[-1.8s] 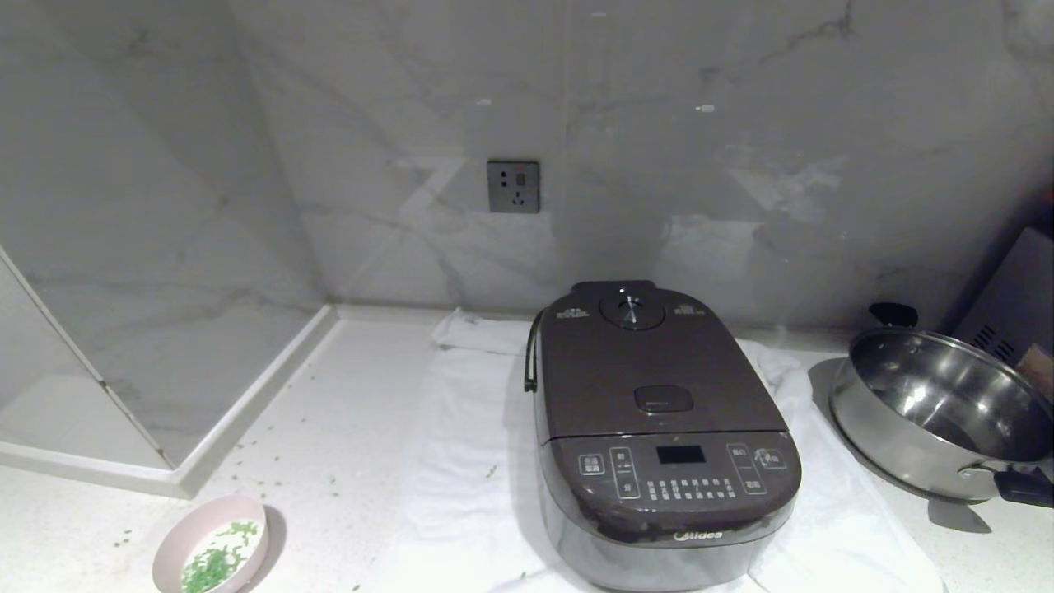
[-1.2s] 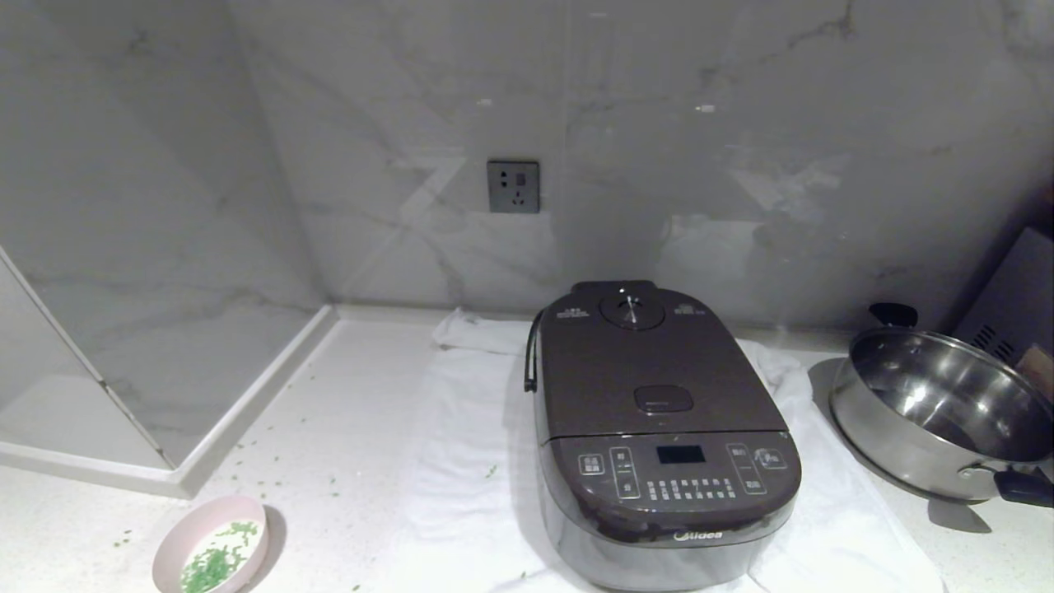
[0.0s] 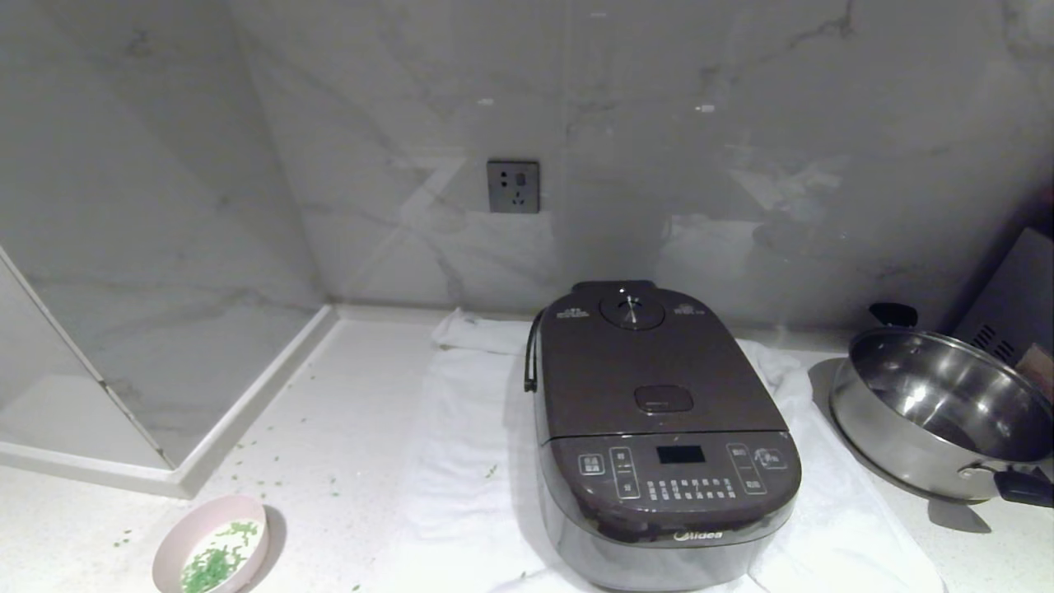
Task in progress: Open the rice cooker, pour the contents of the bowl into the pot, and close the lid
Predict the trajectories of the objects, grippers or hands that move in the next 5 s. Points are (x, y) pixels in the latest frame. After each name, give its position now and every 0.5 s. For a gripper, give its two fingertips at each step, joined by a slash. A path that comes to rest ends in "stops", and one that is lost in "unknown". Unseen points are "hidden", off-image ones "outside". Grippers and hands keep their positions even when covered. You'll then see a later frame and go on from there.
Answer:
robot's right gripper: outside outside outside outside (935, 284)/(936, 284) (762, 367)/(764, 367) (688, 373)/(689, 373) (672, 377)/(674, 377) (648, 386)/(649, 386) (647, 393)/(648, 393) (657, 393)/(658, 393)

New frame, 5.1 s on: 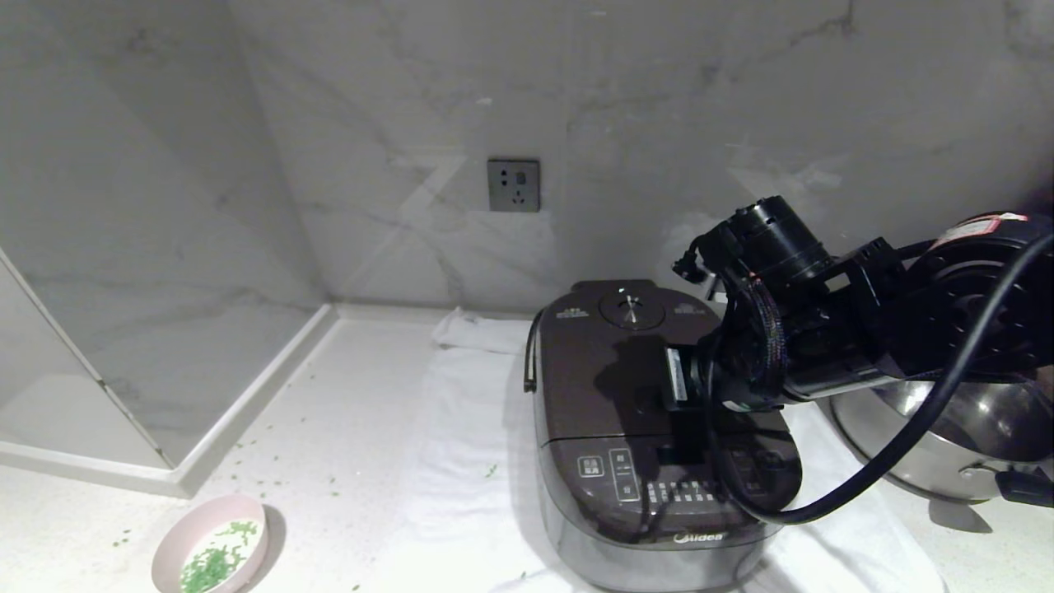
dark brown rice cooker lid: (649, 362) (647, 364) (647, 361) (651, 336) (655, 217) stops
robot's right gripper: (658, 396)/(659, 396) (664, 411)/(666, 411) (664, 396)/(666, 396) (665, 373)/(666, 373) (678, 327)/(679, 327) (696, 308)/(697, 308) (755, 316)/(756, 315) (953, 301)/(955, 301) outside outside outside

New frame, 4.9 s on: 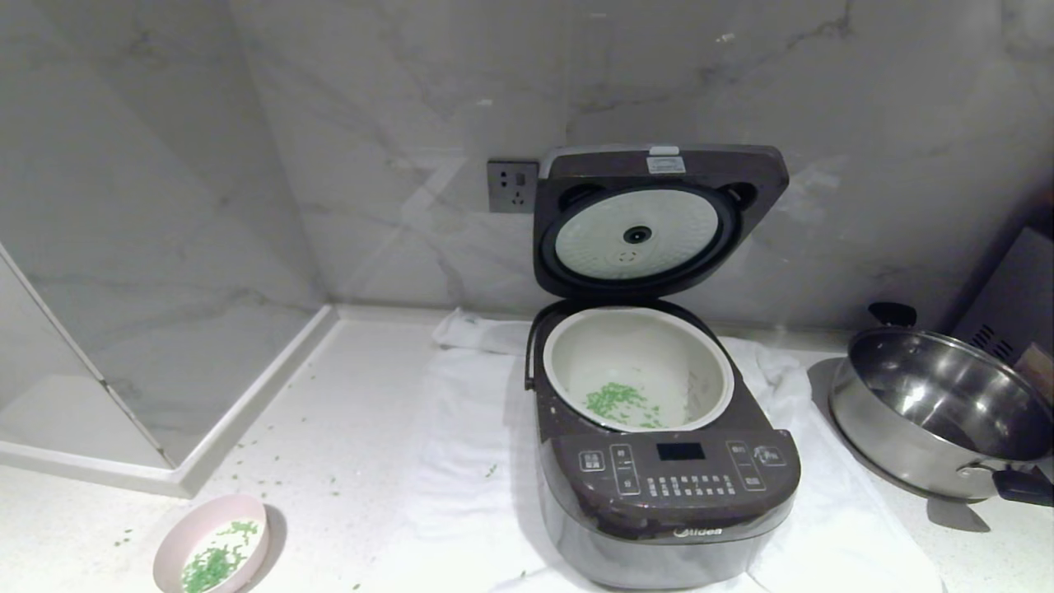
dark brown rice cooker lid: (655, 217) (655, 217) (655, 217) (655, 217) (655, 217) (655, 217) (643, 206) (620, 190) (629, 182) (801, 193) (998, 234)
chrome faucet handle: hidden hidden hidden hidden hidden hidden hidden hidden hidden (10, 413) (183, 347)

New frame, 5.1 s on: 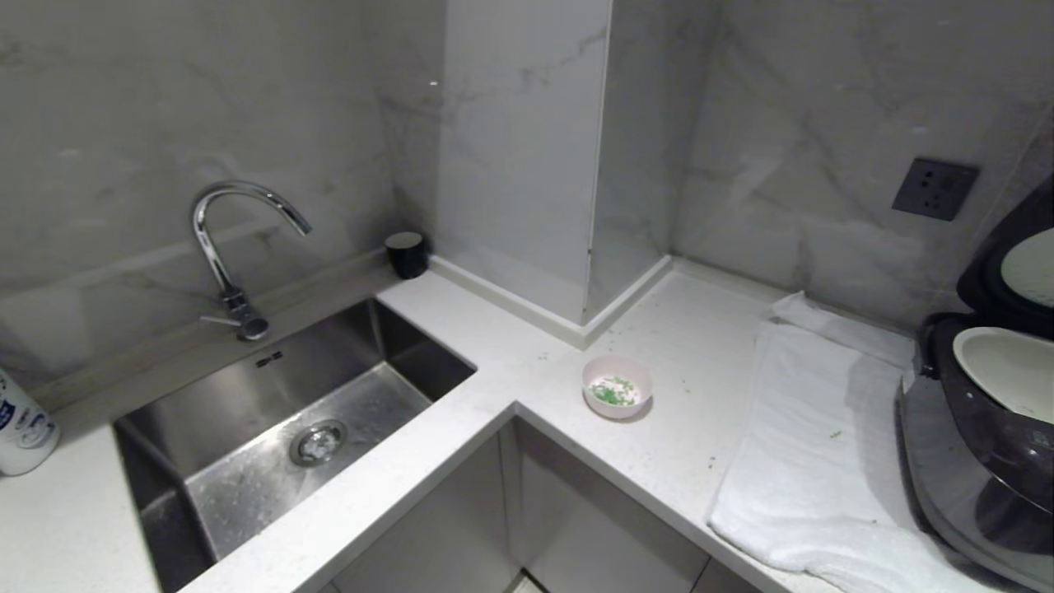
dark brown rice cooker lid: (1049, 247) (1048, 250) (1047, 252) (1025, 256) (1041, 321) (1045, 332) (1049, 343) stops
chrome faucet handle: (240, 324) (240, 323) (239, 321) (215, 327) (186, 359) stops
robot's left gripper: outside outside outside outside outside outside outside (33, 466)/(37, 465) (118, 416)/(122, 414) (164, 408)/(167, 406) (147, 403)/(167, 392)

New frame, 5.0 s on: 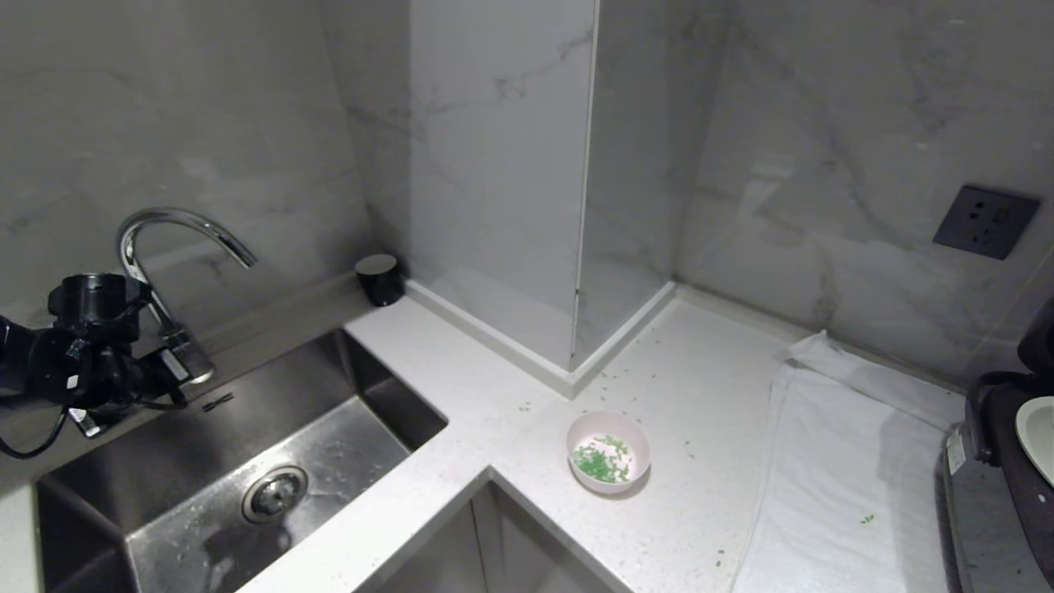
robot's left gripper: (147, 403)/(167, 392) (119, 395)/(175, 364) (123, 370)/(186, 335) (105, 395)/(171, 354) (111, 395)/(173, 350) (122, 378)/(160, 349) (136, 369)/(146, 362) (138, 374)/(147, 367) (141, 377)/(151, 370) (136, 383)/(159, 368) (125, 387)/(173, 355)

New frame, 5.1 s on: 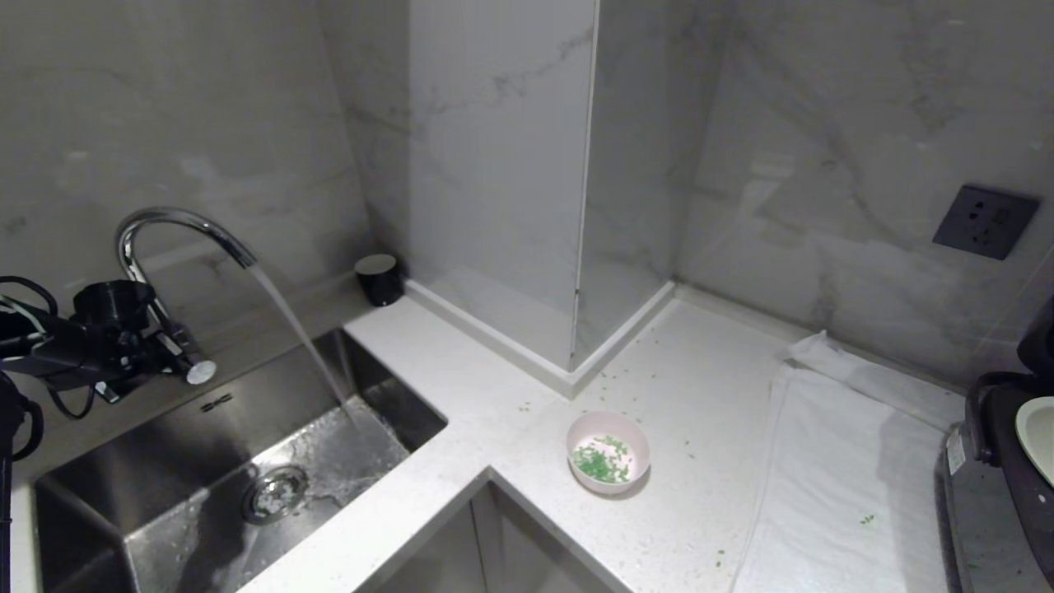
robot's left gripper: (123, 389)/(175, 354) (136, 413)/(197, 372) (203, 434)/(268, 393) (274, 448)/(345, 413) (378, 409)/(447, 389) (479, 368)/(544, 362) (531, 395)/(597, 399) (537, 444)/(605, 457) (539, 437)/(606, 451) (539, 440)/(595, 452) (565, 451)/(571, 453)

